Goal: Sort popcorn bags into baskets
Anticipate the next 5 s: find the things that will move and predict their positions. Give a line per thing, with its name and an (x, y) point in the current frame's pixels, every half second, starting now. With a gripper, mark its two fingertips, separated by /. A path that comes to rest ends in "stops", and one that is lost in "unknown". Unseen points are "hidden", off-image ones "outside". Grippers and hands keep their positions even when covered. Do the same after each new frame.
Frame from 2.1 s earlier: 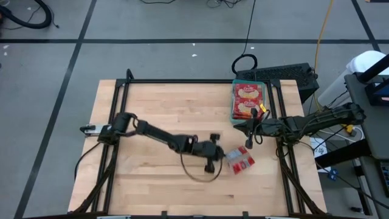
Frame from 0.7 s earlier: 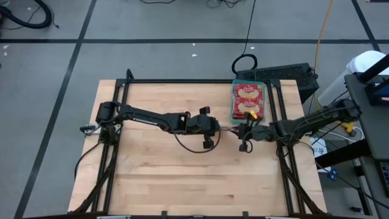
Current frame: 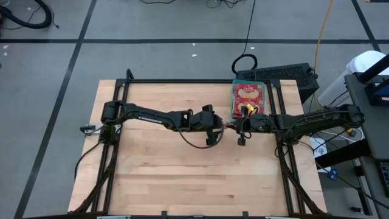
red popcorn bag: (224, 127) (216, 112) (212, 103) (211, 103) (210, 102) (213, 99) (222, 93) (233, 92) (244, 92) (248, 90) (248, 89)
robot's left gripper: (222, 118)/(223, 129) (218, 115)/(218, 116) (209, 98)/(209, 99) (201, 99)/(201, 100) (200, 100)/(200, 100) (201, 99)/(202, 102) (197, 92)/(202, 102) (197, 105)/(201, 113) (198, 110)/(201, 117) stops
robot's right gripper: (226, 126)/(227, 125) (226, 121)/(226, 119) (226, 120)/(228, 114) (229, 114)/(230, 107) (222, 113)/(222, 105) (218, 101)/(218, 101) (234, 89)/(235, 89) (249, 90)/(249, 90) (257, 93)/(258, 92) (258, 91)/(260, 88) (255, 84)/(260, 80)

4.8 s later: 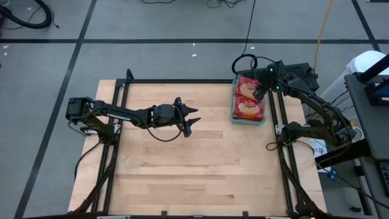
robot's left gripper: (198, 110)/(201, 118) (198, 111)/(201, 118) (199, 115)/(201, 121) (200, 119)/(202, 126) (192, 124)/(193, 125) (182, 124)/(182, 124) (174, 124)/(174, 124) (171, 123)/(171, 124) stops
robot's right gripper: (255, 87)/(259, 83) (254, 94)/(257, 91) (256, 91)/(257, 90) (250, 88)/(251, 87) (231, 113)/(231, 111) (232, 126)/(232, 126) (234, 127)/(234, 127) (236, 128)/(236, 128) (238, 127)/(238, 127) (241, 126)/(241, 126) (243, 126)/(243, 126)

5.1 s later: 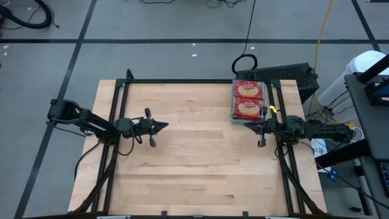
robot's left gripper: (169, 124)/(169, 125) (169, 124)/(169, 124) (169, 124)/(169, 124) (169, 126)/(169, 126) (161, 134)/(161, 134) (152, 140)/(152, 141) (150, 138)/(150, 138) (152, 131)/(152, 132) stops

